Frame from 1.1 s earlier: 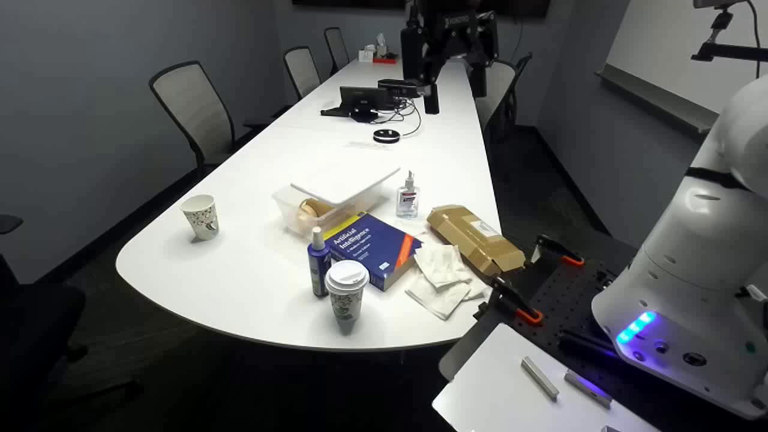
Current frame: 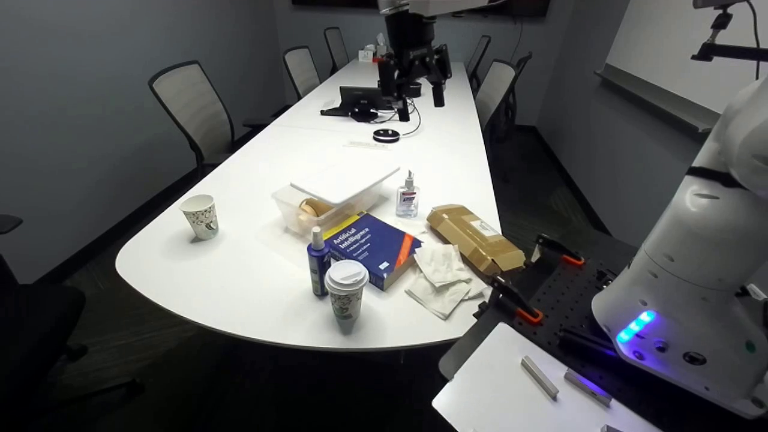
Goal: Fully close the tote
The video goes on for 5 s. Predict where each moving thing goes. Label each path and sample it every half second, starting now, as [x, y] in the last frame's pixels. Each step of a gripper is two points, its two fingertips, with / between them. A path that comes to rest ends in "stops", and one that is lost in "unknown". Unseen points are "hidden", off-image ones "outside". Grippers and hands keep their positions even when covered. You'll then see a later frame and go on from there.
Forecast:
translucent white tote lid: [346, 178] [346, 178] [346, 178] [346, 178] [346, 178] [346, 178] [346, 178] [342, 180] [337, 183] [333, 186] [331, 187]
gripper: [436, 108]/[404, 121] [398, 132]/[373, 144] [372, 148]/[353, 160] [370, 154]/[351, 165] [358, 167]/[339, 179] [343, 171]/[325, 184] [337, 179]/[319, 192] [330, 192]/[312, 205] [324, 195]/[305, 209] [316, 200]/[297, 213] [310, 205]/[292, 217]

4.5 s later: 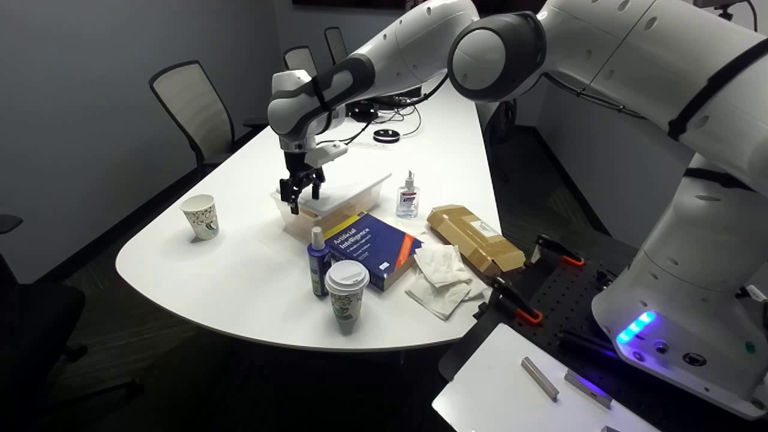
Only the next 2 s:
gripper: [315, 201]/[296, 214] [310, 206]/[292, 218] [305, 209]/[287, 220] [300, 210]/[282, 221] [297, 200]/[278, 210]

